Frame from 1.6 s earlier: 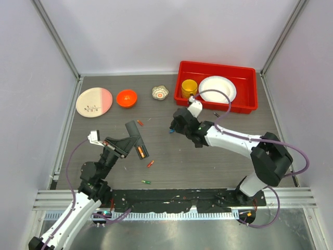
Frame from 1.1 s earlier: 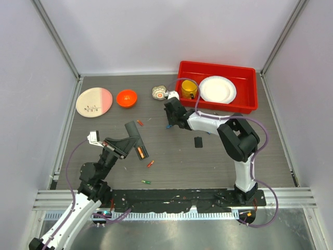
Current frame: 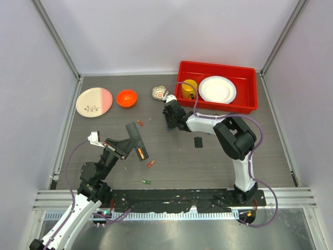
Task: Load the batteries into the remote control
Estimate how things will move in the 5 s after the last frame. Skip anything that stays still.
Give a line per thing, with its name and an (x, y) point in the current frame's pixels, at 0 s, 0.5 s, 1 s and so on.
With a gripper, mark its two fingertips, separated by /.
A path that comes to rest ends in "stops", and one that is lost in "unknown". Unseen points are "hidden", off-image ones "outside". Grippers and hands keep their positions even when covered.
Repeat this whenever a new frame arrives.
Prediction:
blue battery: (169, 128) hidden hidden hidden hidden hidden hidden hidden hidden (182, 134) hidden
robot's right gripper: (168, 123)/(171, 122) (166, 128)/(179, 124) (165, 133)/(178, 128) (165, 130)/(176, 126) (167, 129)/(174, 127) (178, 132)/(185, 137) (180, 130)/(185, 137) (180, 129)/(187, 138) (179, 124)/(190, 125) (179, 130)/(186, 128) (182, 135)/(187, 134)

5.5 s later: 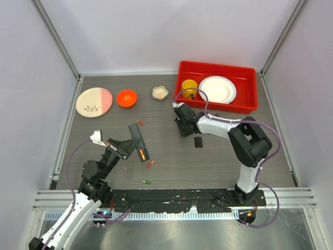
black remote control: (139, 142) (143, 140) (147, 139) (149, 137) (147, 137) stops
blue battery: hidden (177, 131) (169, 141) (160, 151) (153, 150) (152, 150) (151, 148) (151, 148) (151, 148) stops
orange battery: (142, 155) (146, 152) (149, 150) stops
robot's left gripper: (140, 138)/(140, 137) (144, 136)/(144, 135) (150, 133)/(150, 132) (151, 133)/(151, 133) (149, 133)/(149, 133) stops
robot's right gripper: (183, 134)/(184, 134) (181, 136)/(182, 136) (170, 152)/(171, 152) (162, 154)/(163, 154) (155, 154)/(156, 154) (154, 155)/(155, 154) (153, 152)/(154, 152) (153, 152)/(154, 151) (153, 152)/(156, 151) (153, 152)/(158, 151) (153, 151)/(159, 150)

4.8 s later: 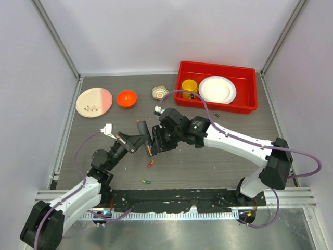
black remote control: (146, 139) (148, 140) (152, 141) (155, 141) stops
blue battery: (152, 149) (154, 152) (156, 152) (158, 151) stops
orange battery: (149, 151) (150, 152) (153, 152) (155, 153) stops
robot's left gripper: (148, 135)/(148, 135) (149, 136)/(149, 136) (153, 139)/(153, 139) (158, 138)/(158, 137) stops
robot's right gripper: (152, 151)/(159, 150) (153, 146)/(159, 144) (165, 150)/(176, 144) (158, 155)/(166, 148) (156, 156)/(162, 150) (155, 155)/(161, 149) (157, 158)/(162, 153) (157, 157)/(161, 153) (157, 153)/(160, 151) stops

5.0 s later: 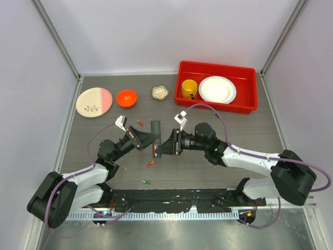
blue battery: (159, 151) (159, 151) (159, 152) (159, 153) (159, 153) (158, 153) (156, 153) (156, 154) (156, 156) (159, 151) (163, 145)
orange battery: (156, 151) (156, 151) (156, 152) (156, 153) (156, 153) (155, 153) (153, 153) (153, 154) (152, 156) (156, 151) (160, 145)
black battery cover: hidden hidden hidden hidden hidden (198, 142) (198, 142) (198, 142) (198, 142) (190, 142) (180, 142)
robot's right gripper: (156, 151)/(157, 150) (156, 150)/(157, 150) (155, 148)/(159, 148) (156, 147)/(156, 147) (157, 143)/(163, 143) (188, 129)/(203, 131) (193, 141)/(208, 141) (192, 143)/(204, 142) (194, 142)/(203, 142) (194, 144)/(201, 143) (178, 138)/(186, 136)

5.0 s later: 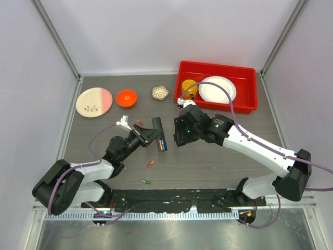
black remote control: (159, 134) (164, 132) (167, 133) (168, 133) (168, 133) (167, 133) (166, 132) (166, 125) (172, 133) (173, 131) (173, 129)
blue battery: (163, 144) (169, 141) hidden hidden hidden hidden hidden hidden hidden hidden (176, 138)
orange battery: (161, 145) (165, 142) hidden hidden hidden hidden hidden hidden hidden (173, 139) (173, 138)
black battery cover: (180, 142) (178, 146) (175, 147) (172, 147) (169, 148) (169, 149) (171, 150) (166, 155) (169, 148) (170, 147) (173, 148)
robot's left gripper: (161, 130)/(161, 130) (165, 128)/(165, 127) (168, 130)/(169, 129) (169, 130)/(169, 129) (169, 129)/(169, 129) (169, 129)/(170, 128) (168, 128)/(169, 127) (166, 120)/(166, 119) (173, 130)/(173, 129) (175, 127)/(175, 126) (174, 125)/(174, 124)
robot's right gripper: (176, 139)/(184, 137) (174, 144)/(182, 142) (169, 146)/(177, 143) (168, 146)/(175, 143) (167, 146)/(174, 143) (168, 145)/(168, 145) (167, 147)/(167, 147) (161, 151)/(162, 151) (167, 143)/(167, 143) (172, 141)/(172, 141) (174, 142)/(174, 142)

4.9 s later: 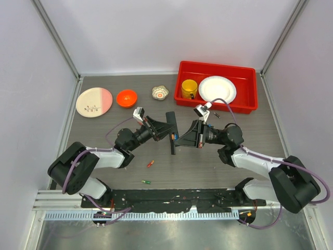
black remote control: (173, 129) (172, 128) (161, 120) (148, 120) (142, 121) (144, 123) (144, 124) (144, 126) (143, 129) (143, 133) (143, 135)
blue battery: (176, 138) (176, 137) (166, 128) (154, 128) (149, 132) (151, 133) (151, 134) (150, 136) (149, 139) (149, 143) (149, 145)
orange battery: (173, 139) (173, 138) (163, 129) (151, 129) (146, 132) (148, 134) (148, 135) (148, 137) (147, 140) (146, 144) (146, 146)
black battery cover: (173, 147) (173, 148) (175, 149) (176, 159) (180, 160) (184, 162) (181, 153) (181, 150) stops
robot's left gripper: (174, 125)/(174, 124) (174, 124)/(174, 123) (160, 113)/(159, 112) (148, 116)/(148, 115) (143, 117)/(142, 117) (145, 119)/(145, 118) (145, 120)/(145, 120) (145, 122)/(144, 121) (145, 124)/(144, 124) (143, 129)/(143, 128) (144, 131)/(144, 130)
robot's right gripper: (175, 142)/(175, 142) (174, 142)/(174, 142) (176, 143)/(176, 143) (176, 154)/(176, 154) (181, 156)/(181, 156) (184, 157)/(184, 157) (180, 146)/(180, 146) (182, 140)/(184, 147) (171, 130)/(185, 130) (191, 137)/(207, 140) (178, 142)/(195, 141)

